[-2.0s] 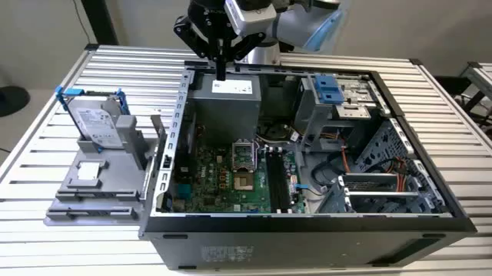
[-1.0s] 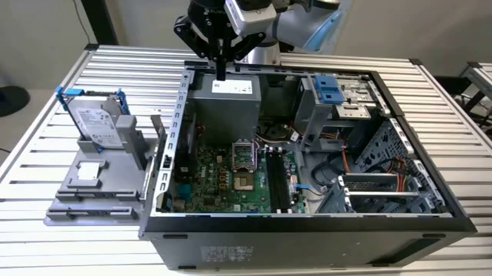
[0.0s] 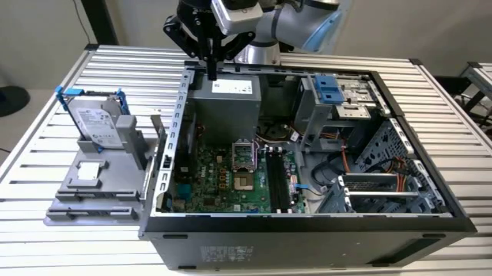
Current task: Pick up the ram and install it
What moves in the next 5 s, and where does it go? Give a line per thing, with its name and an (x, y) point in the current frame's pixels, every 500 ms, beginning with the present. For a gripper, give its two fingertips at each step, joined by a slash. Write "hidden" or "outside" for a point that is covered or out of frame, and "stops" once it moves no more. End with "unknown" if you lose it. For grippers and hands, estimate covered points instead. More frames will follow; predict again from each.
gripper: (215, 77)/(215, 77) (209, 77)/(209, 77) (203, 76)/(203, 76) (199, 76)/(199, 76) (194, 76)/(194, 76) (190, 76)/(190, 76) (185, 76)/(185, 76) (180, 76)/(180, 76) (174, 75)/(174, 75) (167, 75)/(167, 75) (160, 75)/(160, 75)

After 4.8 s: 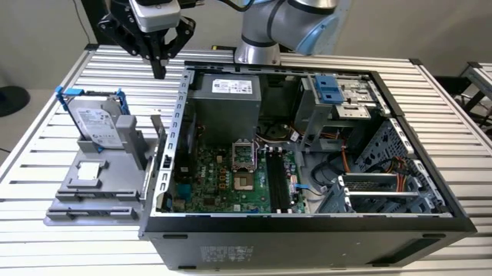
gripper: (163, 75)/(163, 75) (155, 75)/(155, 75) (146, 75)/(146, 75) (137, 74)/(137, 74) (127, 74)/(127, 74) (121, 74)/(121, 74) (113, 73)/(113, 73) (105, 73)/(105, 73) (97, 73)/(97, 73) (91, 73)/(91, 73) (85, 72)/(85, 72)

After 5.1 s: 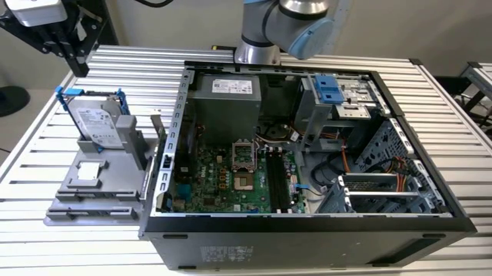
gripper: (84, 72)/(84, 72) (81, 72)/(81, 72) (77, 72)/(77, 72) (76, 73)/(76, 73) (74, 77)/(74, 77) (71, 82)/(71, 82) (68, 87)/(68, 87) (65, 92)/(65, 92) (60, 99)/(60, 99) (57, 105)/(57, 105) (54, 111)/(54, 111)

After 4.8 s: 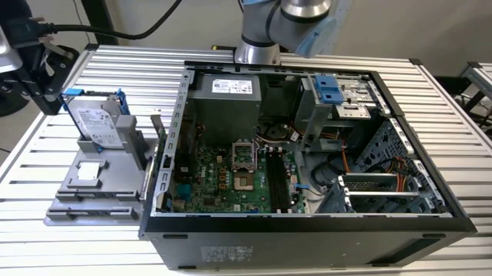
gripper: (55, 109)/(55, 109) (52, 114)/(52, 114) (48, 120)/(48, 120) (43, 128)/(43, 128) (40, 133)/(40, 133) stops

